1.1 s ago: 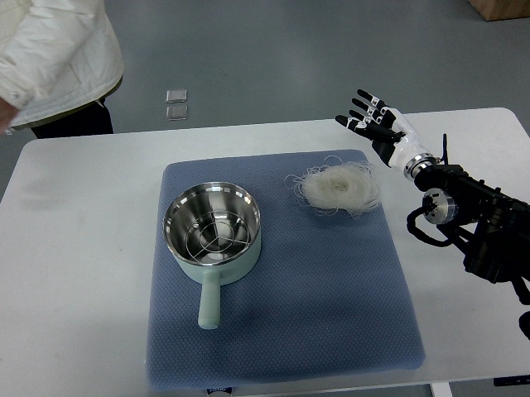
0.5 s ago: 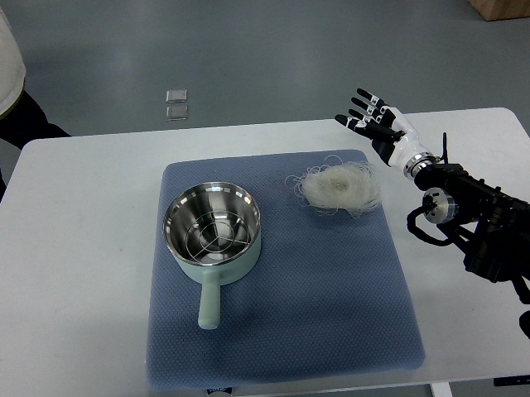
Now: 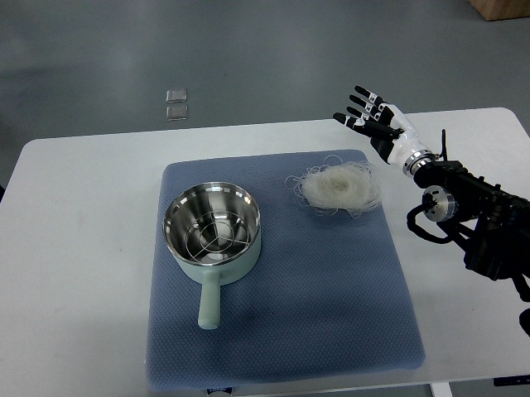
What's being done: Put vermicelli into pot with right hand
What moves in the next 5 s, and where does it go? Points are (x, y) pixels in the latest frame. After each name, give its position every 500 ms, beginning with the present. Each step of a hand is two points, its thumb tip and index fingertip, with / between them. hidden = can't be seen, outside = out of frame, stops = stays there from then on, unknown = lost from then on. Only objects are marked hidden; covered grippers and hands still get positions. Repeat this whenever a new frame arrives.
white vermicelli bundle: (339, 188) (339, 188) (339, 188) (339, 188) (333, 183) (303, 162) (274, 140) (246, 133) (227, 179) (212, 217) (211, 226)
black and white robot hand: (335, 116)/(356, 88) (332, 117)/(350, 83) (328, 130)/(333, 88) (325, 183)/(297, 135) (326, 208)/(288, 169) (301, 184)/(269, 143) (277, 160)/(250, 117) (254, 149)/(231, 106) (243, 194)/(211, 156) (233, 227)/(190, 194) (230, 198)/(188, 162)

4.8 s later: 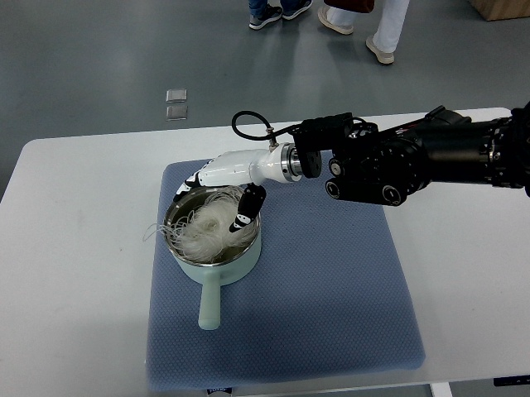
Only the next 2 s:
black and white robot hand: (231, 230)/(175, 199) (230, 150)/(209, 106) (242, 87)/(255, 36) (299, 93)/(321, 60) (311, 97)/(335, 71)

